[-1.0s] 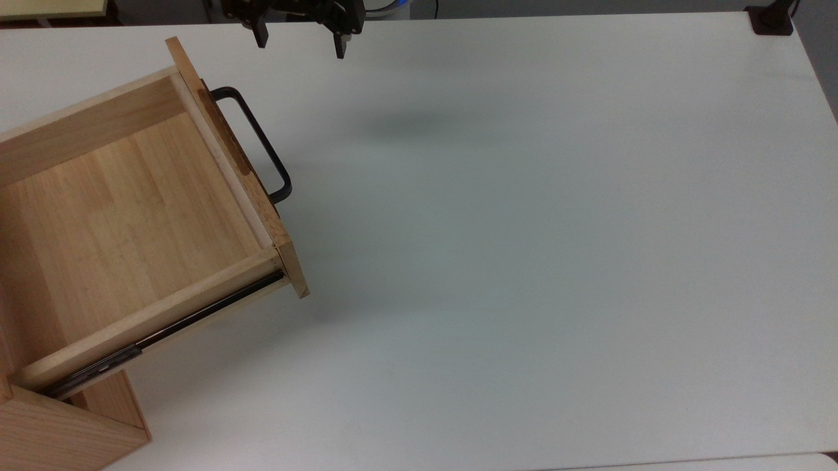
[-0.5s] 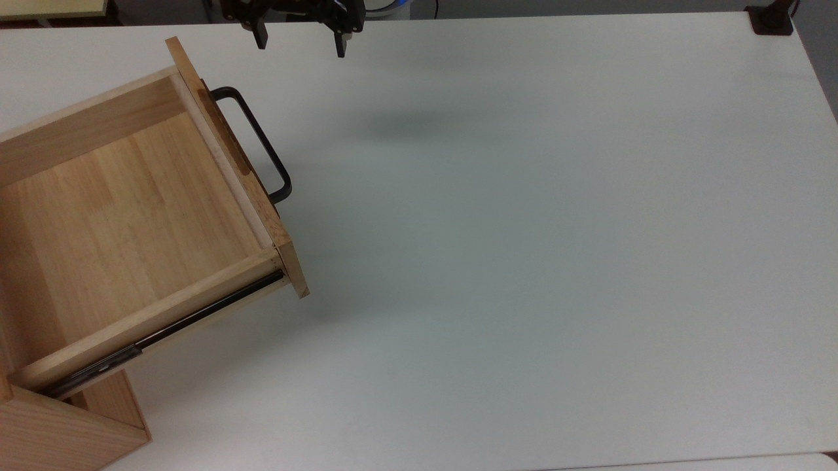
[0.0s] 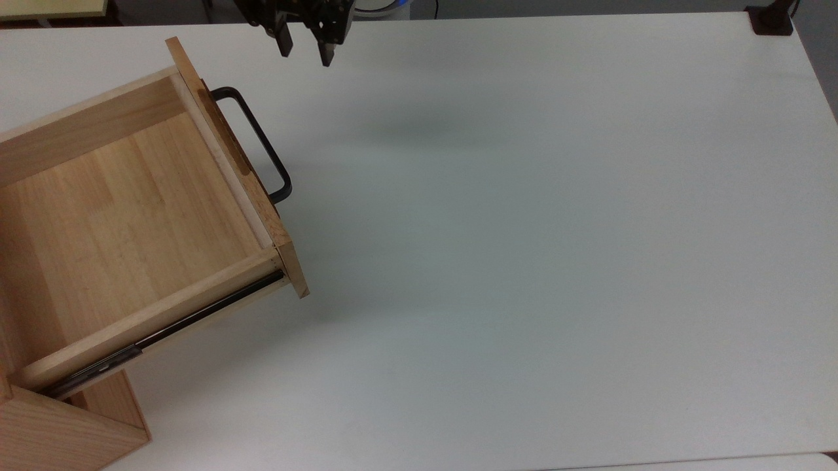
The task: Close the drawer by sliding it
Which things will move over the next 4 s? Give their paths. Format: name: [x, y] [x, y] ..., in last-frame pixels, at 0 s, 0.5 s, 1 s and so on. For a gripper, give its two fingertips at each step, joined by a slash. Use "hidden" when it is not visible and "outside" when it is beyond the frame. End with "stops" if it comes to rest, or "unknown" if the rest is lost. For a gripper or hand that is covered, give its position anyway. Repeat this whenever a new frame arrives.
wooden drawer with black handle: [131, 217] [131, 217] [120, 223] [67, 254] [35, 279] [21, 297] stops
gripper: [288, 55]/[330, 63] [299, 90]/[301, 92] [265, 160]/[266, 161] [165, 193]/[165, 193] [86, 226]/[87, 227] [36, 252]/[36, 252] [35, 250]/[35, 252] [164, 200]/[171, 205] [257, 116]/[307, 122]

